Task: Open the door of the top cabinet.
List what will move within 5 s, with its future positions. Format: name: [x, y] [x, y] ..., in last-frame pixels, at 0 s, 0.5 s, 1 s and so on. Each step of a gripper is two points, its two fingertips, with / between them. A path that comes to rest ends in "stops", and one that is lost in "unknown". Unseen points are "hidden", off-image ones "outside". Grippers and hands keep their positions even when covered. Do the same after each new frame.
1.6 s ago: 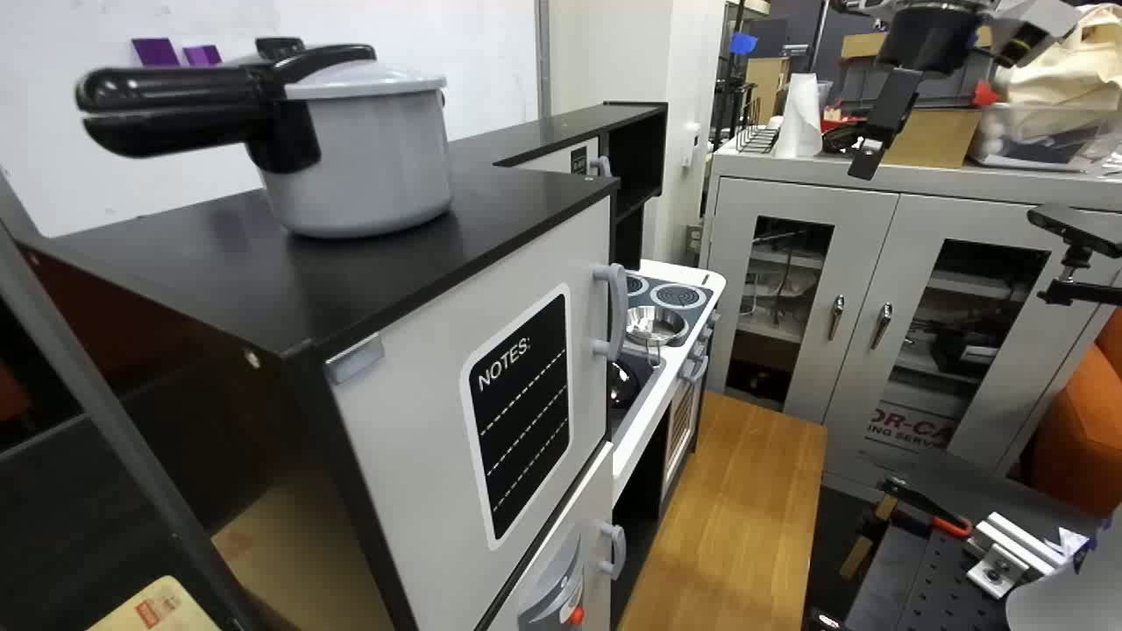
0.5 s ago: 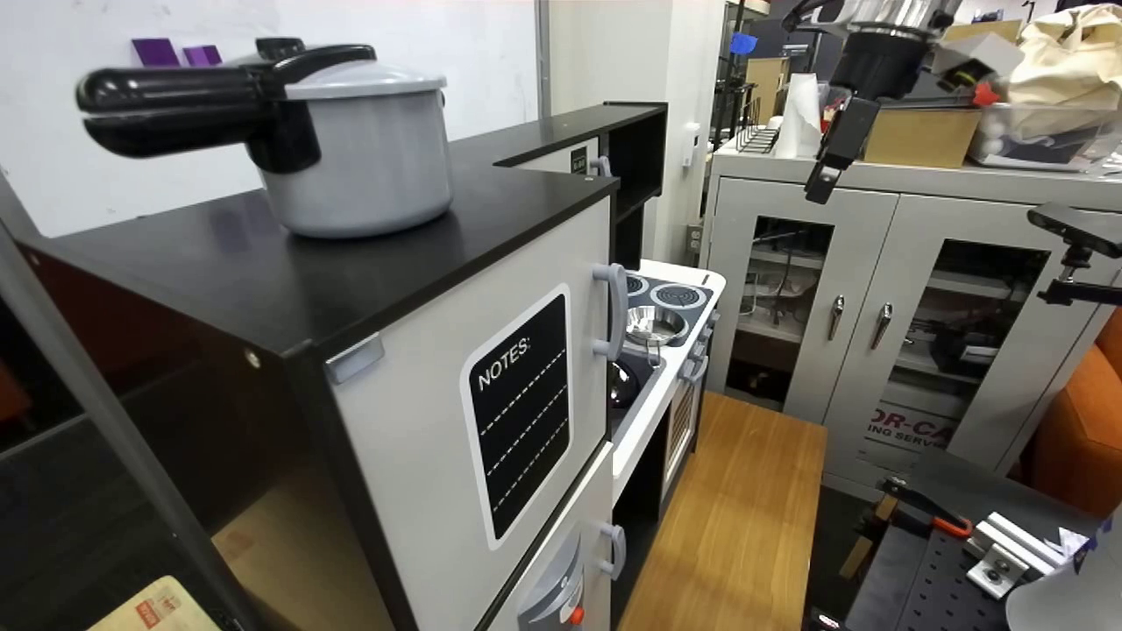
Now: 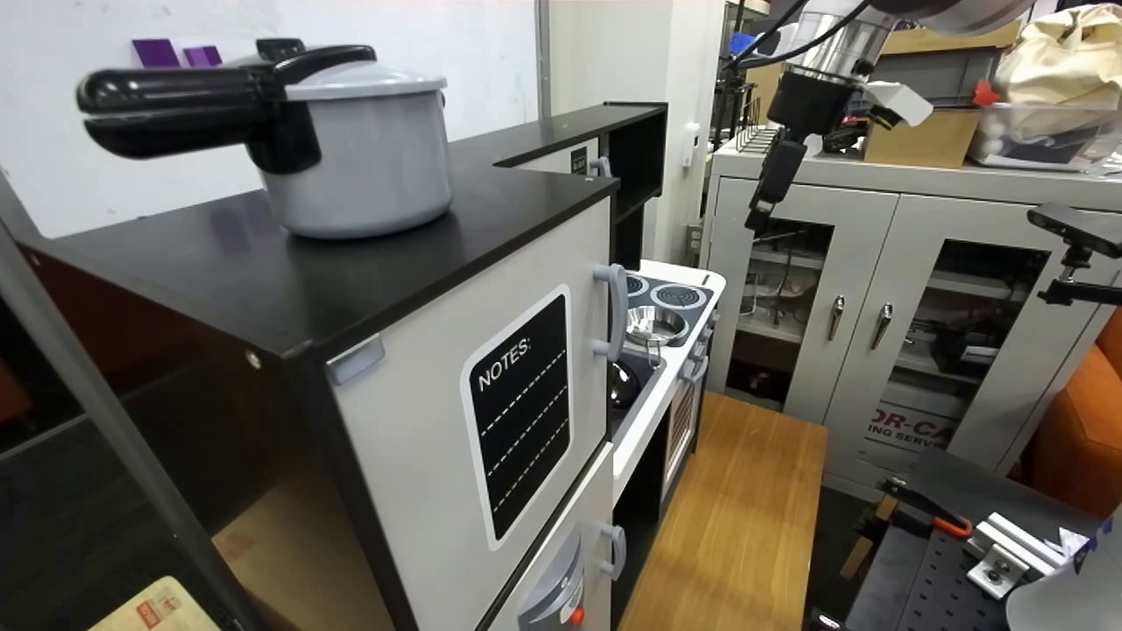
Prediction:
gripper: [755, 208]/[754, 228] [754, 209]/[752, 228] [730, 188]/[725, 205] [713, 197]/[708, 211] [713, 198]/[709, 211] [713, 197]/[708, 211] [687, 175]/[680, 194] [664, 175]/[652, 199] [642, 181]/[628, 202] stops

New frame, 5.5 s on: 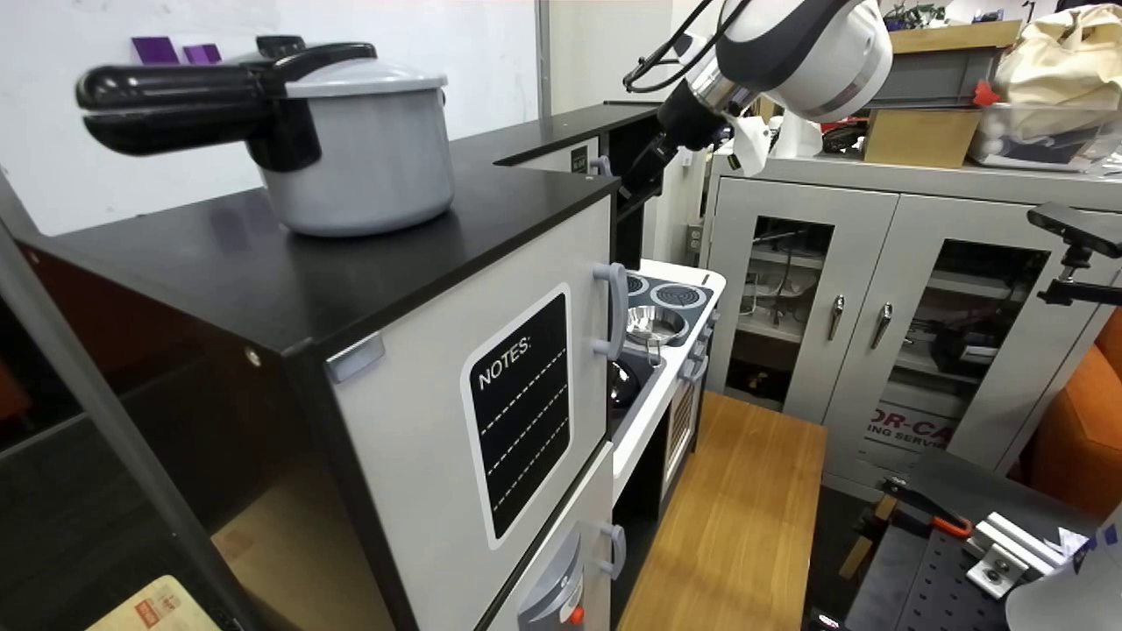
grey toy microwave door with keypad: [561, 203] [561, 203] [561, 203] [561, 203] [561, 203] [564, 203] [577, 206] [594, 210] [613, 215] stops
gripper: [632, 184]/[615, 206] [621, 183]/[603, 206] [615, 180]/[596, 202] [616, 186]/[596, 205] [606, 196]/[596, 205] [604, 201]/[599, 205] [627, 207]/[623, 211] [657, 216]/[653, 220] [686, 230]/[683, 235] [695, 236]/[693, 241] [698, 235]/[695, 246]

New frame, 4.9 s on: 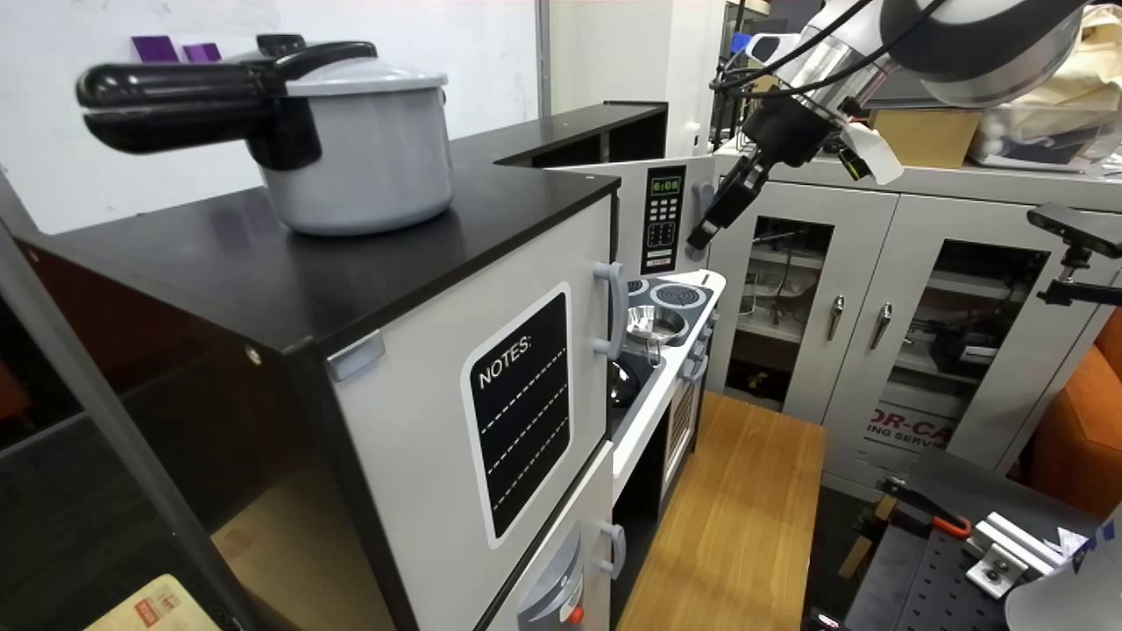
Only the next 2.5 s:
gripper: [697, 236]/[694, 245] [705, 226]/[698, 247] [714, 223]/[707, 246] [780, 200]/[771, 217] [811, 204]/[796, 214] [812, 205]/[797, 215]

